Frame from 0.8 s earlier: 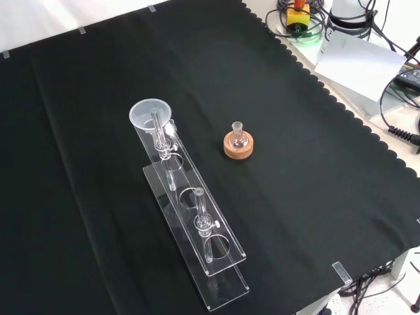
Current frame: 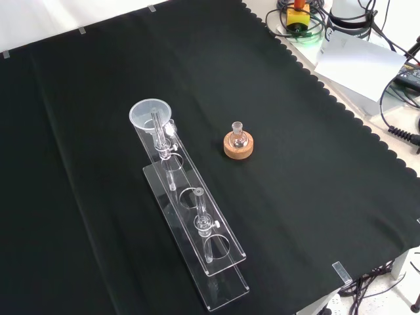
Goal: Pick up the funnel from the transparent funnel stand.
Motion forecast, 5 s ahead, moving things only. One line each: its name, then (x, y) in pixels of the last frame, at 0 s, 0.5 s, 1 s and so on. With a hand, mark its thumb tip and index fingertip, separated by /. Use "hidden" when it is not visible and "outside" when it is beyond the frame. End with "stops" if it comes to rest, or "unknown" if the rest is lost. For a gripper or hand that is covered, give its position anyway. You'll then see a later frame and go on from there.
five-fingered robot hand: outside outside (184, 14)/(144, 11) (179, 41)/(135, 39) (183, 75)/(129, 74) (188, 94)/(127, 96) (190, 105)/(125, 113) (192, 112)/(127, 125) (188, 114)/(123, 126) (183, 116)/(120, 126) (181, 118)/(121, 127)

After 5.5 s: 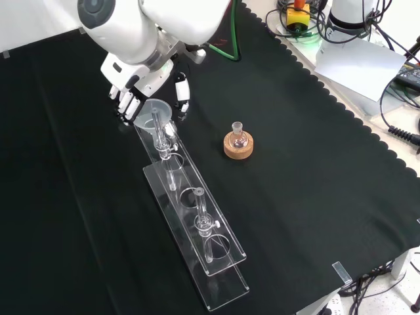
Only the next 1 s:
translucent plastic funnel: (152, 121) (154, 108) (146, 76)
five-fingered robot hand: (180, 119)/(125, 129) (183, 109)/(127, 114) (175, 81)/(115, 79)

